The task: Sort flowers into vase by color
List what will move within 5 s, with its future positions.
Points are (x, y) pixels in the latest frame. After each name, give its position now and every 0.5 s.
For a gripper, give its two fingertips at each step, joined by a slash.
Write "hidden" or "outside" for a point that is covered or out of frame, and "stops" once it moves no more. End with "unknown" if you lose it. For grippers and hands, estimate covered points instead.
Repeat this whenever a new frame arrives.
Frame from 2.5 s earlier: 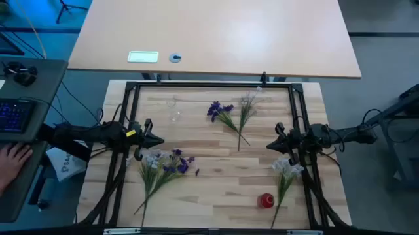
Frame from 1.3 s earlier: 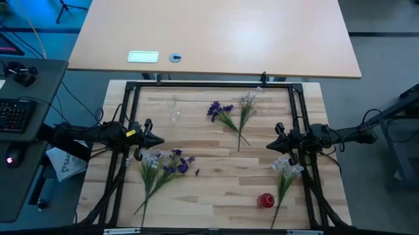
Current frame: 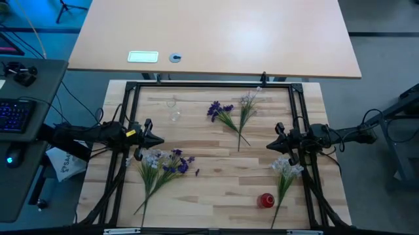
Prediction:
compact purple flower bunch: (225, 118) (225, 118) (225, 118) (225, 118) (225, 118) (225, 118) (224, 118) (212, 106) (196, 94) (180, 84) (164, 75)
robot's right gripper: (266, 147)/(266, 147) (266, 147)/(266, 147) (265, 141)/(265, 141) (278, 110)/(278, 110) (241, 108)/(241, 108) (230, 124)/(236, 119) (226, 125)/(233, 119) (224, 124)/(225, 123) (189, 101)/(189, 101) (164, 78)/(164, 78) (159, 80)/(159, 80)

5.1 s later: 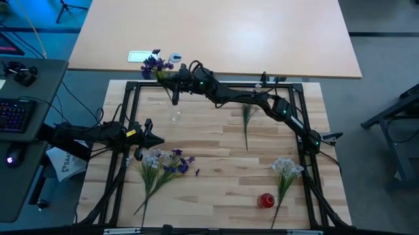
compact purple flower bunch: (160, 73) (162, 78) (167, 93) stops
robot's left gripper: (164, 142)/(164, 142) (164, 142)/(164, 142) (164, 142)/(164, 142) (164, 142)/(164, 142) (164, 142)/(164, 142) (159, 135)/(159, 135) (169, 144)/(169, 145) (164, 189)/(165, 191) (154, 194)/(155, 196) (151, 189)/(155, 194) (152, 185)/(157, 190)
robot's right gripper: (160, 81)/(160, 81) (162, 85)/(163, 83) (172, 94)/(175, 85) (201, 106)/(202, 96) (215, 130)/(215, 122) (234, 134)/(238, 127) (245, 130)/(250, 123) (253, 127)/(256, 118) (253, 126)/(255, 117) (253, 120)/(257, 112) (253, 118)/(258, 110)

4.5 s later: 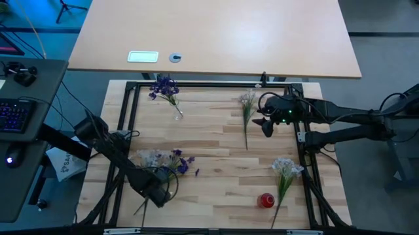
loose purple flower bunch: (169, 175) (170, 173) (170, 172) (170, 172) (177, 173) (175, 114) (168, 105) (160, 95) (156, 90) stops
robot's left gripper: (151, 189)/(155, 194) (152, 185)/(157, 190) (155, 182)/(159, 187) (157, 183)/(162, 187) (165, 184)/(165, 184) (176, 124)/(176, 124) (191, 108)/(191, 108) (187, 108)/(187, 108) (168, 97)/(168, 97) (162, 89)/(162, 89) (167, 93)/(167, 93)

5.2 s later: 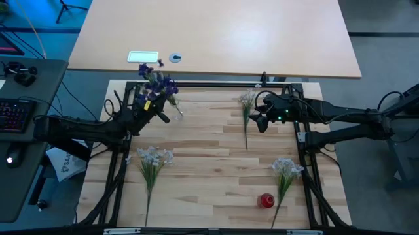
loose purple flower bunch: (158, 87) (160, 100) stops
large white flower bunch: (151, 173) (151, 173) (151, 173) (151, 173) (151, 173) (151, 173) (151, 173) (160, 171) (176, 169) (182, 148) (172, 109)
robot's left gripper: (166, 93)/(167, 94) (167, 97)/(173, 101) (164, 104)/(171, 111) (156, 112)/(163, 119) (156, 146)/(159, 152) (152, 178)/(156, 185) (141, 188)/(149, 194) (145, 189)/(154, 194) (154, 189)/(154, 189) (181, 165)/(181, 165) (183, 133)/(183, 133)
robot's right gripper: (249, 116)/(255, 109) (249, 116)/(255, 109) (249, 116)/(255, 110) (249, 116)/(255, 110) (249, 116)/(255, 110) (248, 115)/(253, 108) (248, 113)/(253, 106) (248, 113)/(253, 106) (248, 113)/(253, 106) (248, 111)/(254, 104) (245, 109)/(251, 102)

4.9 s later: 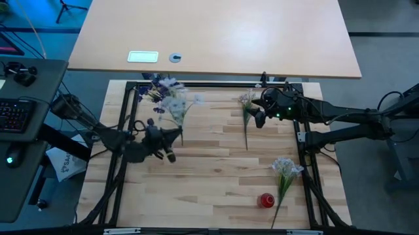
large white flower bunch: (177, 108) (161, 104) (160, 90) (163, 89) (195, 103) (209, 106) (216, 107) (219, 107) (236, 104) (254, 121) (267, 153)
robot's left gripper: (182, 130)/(182, 130) (179, 120)/(179, 120) (173, 100)/(173, 100) (175, 95)/(175, 95) (213, 127)/(213, 127) (223, 128)/(223, 128) (224, 130)/(224, 130) (224, 130)/(224, 130) (219, 127)/(220, 130) (200, 134)/(203, 140) (199, 132)/(201, 137)
robot's right gripper: (246, 109)/(252, 102) (240, 113)/(246, 106) (239, 112)/(245, 104) (240, 112)/(245, 104) (251, 117)/(253, 108) (228, 126)/(227, 116) (222, 130)/(221, 121) (219, 131)/(219, 126) (227, 126)/(227, 125) (255, 146)/(255, 146) (265, 175)/(265, 175)

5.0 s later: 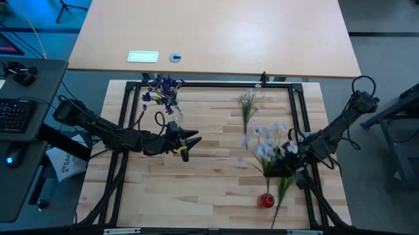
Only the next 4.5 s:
large white flower bunch: (267, 153) (276, 164) (280, 170) (275, 178) (275, 181) (274, 170) (272, 174) (270, 178) stops
robot's left gripper: (199, 132)/(201, 137) (199, 131)/(202, 136) (199, 131)/(202, 136) (198, 131)/(201, 135) (198, 131)/(201, 135) (198, 130)/(201, 135) (198, 129)/(201, 133) (198, 130)/(201, 134) (199, 133)/(202, 138) (198, 125)/(200, 129)
robot's right gripper: (265, 175)/(265, 175) (271, 183)/(271, 183) (274, 186)/(274, 186) (269, 192)/(269, 192) (268, 192)/(268, 192) (267, 188)/(267, 188) (266, 189)/(263, 182) (279, 195)/(271, 185) (282, 188)/(277, 179) (265, 151)/(269, 146)

